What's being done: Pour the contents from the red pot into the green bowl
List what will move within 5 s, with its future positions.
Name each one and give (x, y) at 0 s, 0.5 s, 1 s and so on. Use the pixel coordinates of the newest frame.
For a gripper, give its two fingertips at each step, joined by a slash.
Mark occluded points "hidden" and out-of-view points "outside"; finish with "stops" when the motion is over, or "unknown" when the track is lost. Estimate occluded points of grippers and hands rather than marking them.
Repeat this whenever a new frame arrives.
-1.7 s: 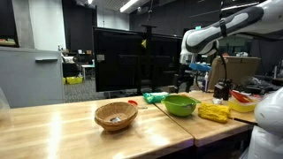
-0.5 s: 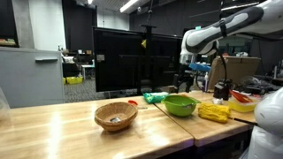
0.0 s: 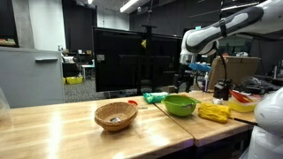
gripper: (186, 92)/(177, 93) (186, 92)/(177, 93) (186, 92)/(177, 93) (186, 92)/(177, 93) (186, 92)/(177, 93) (186, 92)/(177, 93) (186, 92)/(177, 93) (186, 92)/(177, 93) (186, 92)/(177, 93) (183, 88)/(179, 91) (168, 82)/(168, 85)

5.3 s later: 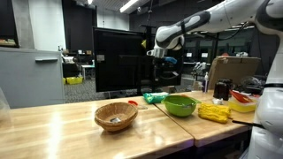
gripper: (155, 81)/(156, 84) (146, 83)/(147, 85) (146, 82)/(147, 85) (147, 88)/(148, 90) (145, 93)/(144, 94) (140, 98)/(140, 100) (138, 104)/(137, 107) (137, 105)/(137, 108) (136, 106)/(137, 108) (136, 106)/(136, 107) (138, 103)/(138, 104)

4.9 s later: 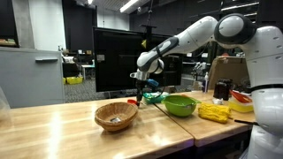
small red pot with metal handle: (134, 103) (134, 94) (141, 88) (149, 84) (162, 88) (174, 92) (181, 92) (183, 92) (181, 91) (187, 90) (186, 91)
gripper: (137, 105)/(138, 106) (138, 96)/(138, 96) (144, 89)/(144, 89) (154, 85)/(154, 85) (168, 89)/(168, 89) (181, 93)/(181, 93) (189, 92)/(188, 93) (191, 92)/(190, 93) (187, 91)/(186, 92) (194, 92)/(192, 93) (199, 90)/(197, 92)

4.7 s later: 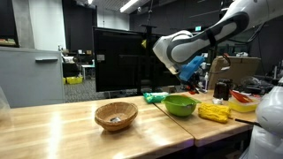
small red pot with metal handle: (192, 90) (181, 92) (169, 93) (160, 94) (161, 92) (166, 85) (169, 81) (168, 82) (170, 84) (167, 85) (162, 86)
gripper: (199, 90)/(198, 92) (195, 90)/(193, 92) (174, 95)/(173, 96) (165, 96)/(163, 97) (165, 96)/(163, 97) (170, 90)/(169, 90) (175, 86)/(174, 85) (170, 87)/(171, 85) (171, 90)/(172, 88) (169, 93)/(169, 92) (164, 93)/(164, 91)

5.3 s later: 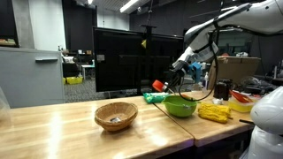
small red pot with metal handle: (160, 87) (163, 88) (179, 87) (188, 77) (189, 75) (187, 75) (188, 78) (189, 80) (190, 83) (192, 84) (193, 85)
gripper: (164, 92)/(163, 90) (169, 92)/(168, 92) (186, 87)/(185, 87) (197, 75)/(195, 75) (195, 69)/(194, 69) (191, 69)/(190, 68) (189, 73)/(188, 73) (190, 73)/(189, 73) (193, 76)/(192, 76) (195, 77)/(194, 77) (195, 78)/(194, 78)

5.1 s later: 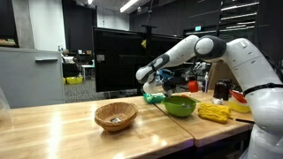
small red pot with metal handle: (193, 85) (190, 82) (189, 74) (190, 76) (192, 80) (190, 85) (189, 93) (188, 91) (186, 95) (184, 99) (182, 103)
gripper: (195, 79)/(194, 78) (193, 76)/(192, 75) (193, 65)/(191, 64) (193, 68)/(192, 67) (195, 72)/(194, 73) (193, 79)/(193, 80) (190, 88)/(189, 89) (189, 87)/(188, 89) (185, 84)/(183, 91) (176, 82)/(172, 93) (171, 79)/(165, 89)

